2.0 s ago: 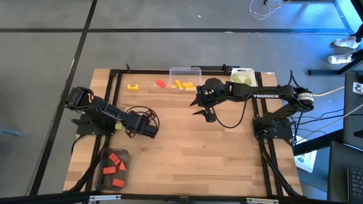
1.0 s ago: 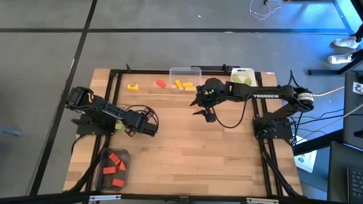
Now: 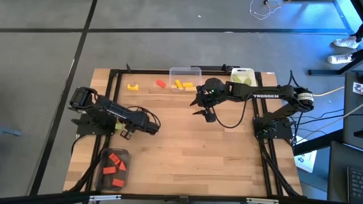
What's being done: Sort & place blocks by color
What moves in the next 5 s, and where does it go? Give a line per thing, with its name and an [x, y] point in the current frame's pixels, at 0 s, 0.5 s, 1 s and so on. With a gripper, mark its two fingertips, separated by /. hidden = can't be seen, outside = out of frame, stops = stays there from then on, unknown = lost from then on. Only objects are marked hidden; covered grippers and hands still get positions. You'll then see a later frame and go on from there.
robot's left gripper: [130, 124]/[132, 120] [118, 130]/[119, 126] [116, 131]/[117, 127] [115, 133]/[117, 128] [116, 131]/[117, 124] [117, 130]/[118, 124] [116, 132]/[118, 125] [118, 131]/[118, 128] [122, 128]/[123, 126] [136, 114]/[137, 112] [137, 112]/[139, 110]

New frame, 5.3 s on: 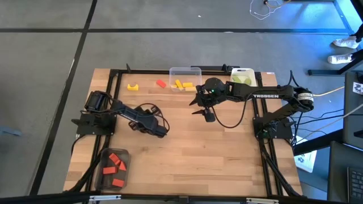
robot's left gripper: [141, 112]/[143, 110] [147, 110]/[150, 110] [151, 107]/[154, 108] [158, 108]/[160, 110] [159, 108]/[161, 109] [167, 105]/[169, 107] [171, 108]/[172, 110] [173, 108]/[174, 110] [184, 108]/[184, 111] [191, 104]/[191, 107] [194, 104]/[194, 107]
robot's right gripper: [192, 114]/[190, 106] [192, 114]/[190, 106] [192, 114]/[190, 106] [192, 114]/[190, 106] [192, 114]/[190, 106] [192, 114]/[189, 106] [194, 111]/[192, 103] [203, 101]/[203, 93] [202, 101]/[201, 91] [200, 106]/[198, 97] [199, 110]/[197, 102]

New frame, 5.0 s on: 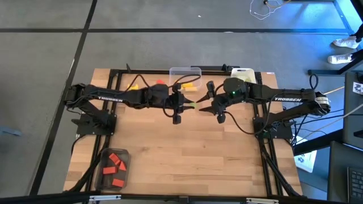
green block: [192, 105] [194, 106] [195, 106] [196, 105] [193, 103] [194, 102] [199, 97] hidden hidden hidden hidden
robot's left gripper: [194, 104]/[194, 107] [195, 105]/[195, 108] [196, 105]/[196, 107] [197, 104]/[197, 107] [195, 101]/[195, 105] [195, 101]/[196, 105] [195, 99]/[196, 104] [187, 93]/[189, 97] [184, 89]/[186, 93] [184, 90]/[185, 94] [180, 86]/[183, 90]
robot's right gripper: [199, 110]/[197, 102] [198, 109]/[196, 101] [198, 109]/[196, 101] [197, 108]/[196, 102] [195, 106]/[194, 103] [195, 105]/[194, 102] [197, 101]/[197, 98] [220, 74]/[222, 72] [243, 78]/[245, 77] [242, 86]/[244, 85] [240, 86]/[243, 85]

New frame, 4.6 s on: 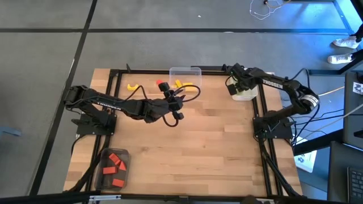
robot's left gripper: [184, 90]/[185, 94] [179, 85]/[182, 89] [175, 82]/[178, 85] [159, 78]/[161, 80] [140, 82]/[142, 83] [135, 81]/[138, 82] [136, 82]/[138, 82] [134, 86]/[140, 90] stops
robot's right gripper: [242, 87]/[244, 86] [240, 86]/[243, 84] [238, 87]/[240, 85] [223, 80]/[225, 78] [211, 91]/[211, 89] stops

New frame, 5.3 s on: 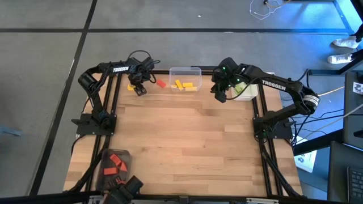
robot's left gripper: [135, 84]/[138, 90] [135, 86]/[135, 87] [132, 87]/[132, 87] [136, 87]/[136, 87] [132, 88]/[132, 88] [130, 88]/[130, 88] [130, 87]/[130, 87] [134, 91]/[134, 91] [136, 93]/[136, 93] [141, 96]/[141, 96] [139, 97]/[139, 97]

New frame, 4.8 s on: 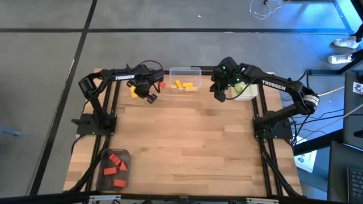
yellow arch block: [133, 92] [133, 92] hidden [134, 93] [133, 94] hidden hidden hidden [183, 86] stops
robot's left gripper: [140, 97]/[140, 97] [135, 93]/[139, 96] [133, 97]/[137, 101] [133, 93]/[136, 98] [132, 94]/[135, 99] [134, 94]/[136, 99] [139, 97]/[140, 97] [160, 92]/[160, 93] [180, 81]/[180, 82] [182, 80]/[183, 82] [183, 82]/[183, 83]

